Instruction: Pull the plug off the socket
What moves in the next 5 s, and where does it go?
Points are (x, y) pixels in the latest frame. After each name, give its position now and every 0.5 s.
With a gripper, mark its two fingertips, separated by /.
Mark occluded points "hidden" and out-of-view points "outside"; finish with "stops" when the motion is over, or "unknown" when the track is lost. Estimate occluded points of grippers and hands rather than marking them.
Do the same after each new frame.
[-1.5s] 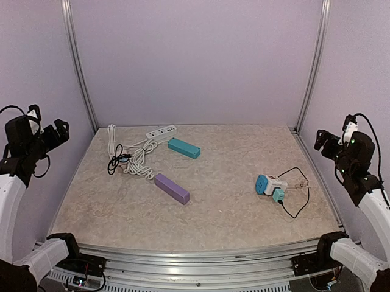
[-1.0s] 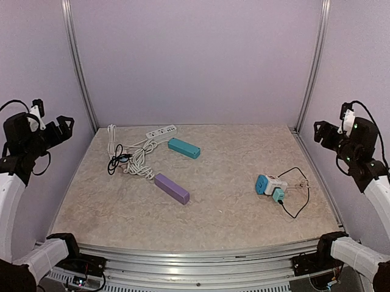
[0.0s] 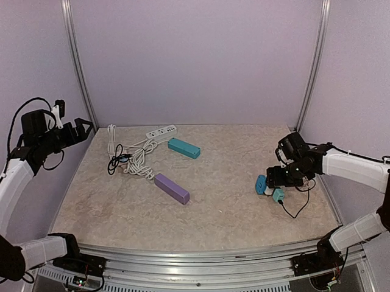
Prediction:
white cube socket: (275, 186) (275, 185) (275, 185) (275, 181) (273, 175) (247, 158) (223, 157) (217, 156) (213, 159) stops
blue plug adapter: (261, 184) (261, 184) (261, 183) (261, 180) (260, 174) (235, 159) (210, 160) (203, 159) (199, 163) stops
pink plug: hidden hidden hidden hidden (265, 166) (236, 148) (208, 148) (202, 146) (198, 149) stops
teal charger with black cable: (278, 195) (278, 195) (278, 195) (278, 192) (277, 188) (254, 174) (231, 174) (225, 174) (222, 177) stops
robot's left gripper: (75, 131)/(92, 124) (71, 132)/(88, 124) (71, 132)/(88, 124) (71, 132)/(87, 124) (78, 132)/(95, 126) (121, 138)/(136, 140) (171, 147)/(182, 150) (185, 154)/(192, 155) (191, 154)/(198, 156) stops
robot's right gripper: (266, 183)/(286, 182) (268, 187)/(285, 186) (267, 189)/(282, 187) (266, 188)/(279, 186) (265, 182)/(278, 180) (240, 165)/(251, 160) (217, 169)/(227, 162) (211, 168)/(220, 161) (207, 171)/(216, 164) stops

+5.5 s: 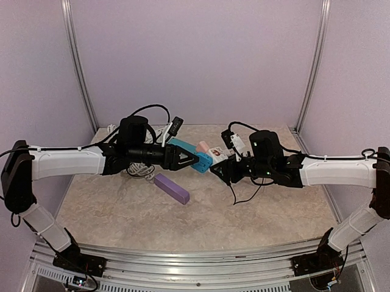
white cube socket: (217, 157) (220, 156) (219, 156) (219, 156) (218, 155) (217, 154) (215, 157) (215, 160) (214, 163) stops
blue plug adapter: (202, 162) (205, 163) (205, 164) (204, 164) (204, 163) (203, 162) (202, 164) (201, 168) (201, 172) stops
pink plug: (203, 148) (207, 147) (206, 147) (205, 147) (205, 147) (204, 147) (201, 150) (200, 154) (199, 159) stops
robot's left gripper: (193, 158)/(199, 160) (196, 166)/(201, 170) (189, 160)/(197, 167) (195, 155)/(207, 167) (196, 160)/(207, 170) (198, 163)/(207, 172) (200, 165)/(204, 169) (200, 169)/(202, 172) (200, 174)/(202, 177) stops
robot's right gripper: (210, 169)/(221, 162) (213, 167)/(225, 161) (213, 167)/(224, 161) (212, 166)/(223, 161) (212, 167)/(223, 161) (211, 165)/(222, 159) (209, 169)/(221, 163) (209, 172)/(220, 166) (210, 178)/(220, 170) (211, 174)/(222, 168) (211, 173)/(223, 168)

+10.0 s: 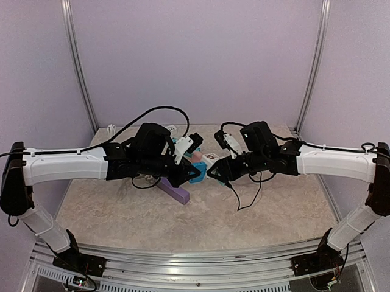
white cube socket: (211, 162) (211, 164) (210, 165) (215, 164) (218, 164) (225, 156) (226, 156) (226, 156) (226, 156) (225, 157) (223, 158)
blue plug adapter: (197, 172) (196, 175) (196, 176) (196, 173) (194, 170) (151, 175) (132, 186) (127, 195) (127, 201) (127, 203) (126, 205)
pink plug: (197, 157) (196, 159) (195, 161) (201, 158) (205, 157) (214, 148) (214, 148) (214, 148) (214, 148) (213, 149) (210, 150)
teal charger with black cable: (224, 180) (225, 181) (225, 182) (228, 180) (230, 180) (237, 173) stops
robot's left gripper: (197, 171)/(199, 174) (196, 173)/(199, 176) (196, 175)/(198, 177) (196, 171)/(198, 173) (194, 169)/(197, 171) (149, 174)/(151, 174) (130, 186)/(133, 185) (124, 196)/(127, 194) (122, 200)/(127, 197) (117, 202)/(128, 195) (112, 194)/(126, 184)
robot's right gripper: (209, 172)/(220, 167) (209, 176)/(220, 169) (209, 177)/(220, 170) (214, 173)/(226, 168) (215, 173)/(227, 168) (222, 164)/(235, 159) (223, 165)/(235, 160) (223, 165)/(235, 160) (223, 165)/(235, 160) (223, 166)/(235, 161) (222, 168)/(233, 161)

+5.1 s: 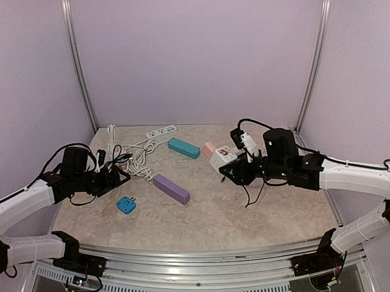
white cube socket: (223, 159) (207, 166) (197, 168) (194, 168) (193, 170) (189, 173) (186, 177) (186, 183) (188, 187) stops
pink plug: (210, 150) (192, 159) (181, 162) (179, 163) (177, 164) (175, 164) (173, 166) (177, 169) (181, 171) stops
teal charger with black cable: (236, 176) (222, 177) (213, 177) (211, 177) (207, 182) (201, 189) (195, 192) (194, 200) (195, 205) stops
robot's left gripper: (115, 185)/(129, 177) (151, 157)/(161, 150) (168, 161)/(177, 152) (175, 163)/(180, 157) (177, 162)/(181, 157) (174, 161)/(177, 157) (171, 158)/(173, 156) (176, 161)/(177, 161) (184, 162)/(184, 164) stops
robot's right gripper: (220, 170)/(231, 162) (207, 179)/(216, 165) (196, 181)/(204, 166) (193, 182)/(202, 167) (194, 182)/(203, 167) (197, 174)/(212, 154) (206, 164)/(217, 152) (204, 172)/(209, 157) (197, 183)/(197, 170) (196, 186)/(193, 175) (192, 186)/(190, 179)

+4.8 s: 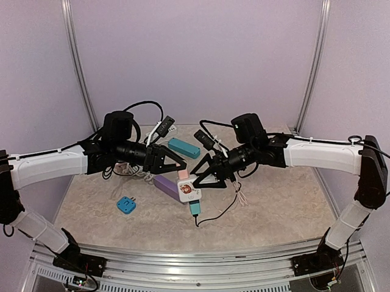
pink plug: (183, 173) (182, 173) (184, 173) (185, 171) (185, 170) (187, 171) (189, 172) (190, 173) stops
robot's left gripper: (185, 163)/(186, 165) (186, 163)/(186, 166) (185, 161)/(187, 166) (185, 166)/(187, 170) (187, 167)/(188, 169) (188, 168)/(189, 170) (190, 169)/(191, 171) (191, 170)/(193, 174) stops
robot's right gripper: (194, 186)/(191, 176) (192, 186)/(189, 179) (193, 188)/(191, 180) (194, 185)/(192, 177) (194, 185)/(192, 177) (194, 187)/(194, 178) (196, 187)/(196, 178) (197, 187)/(197, 180) stops

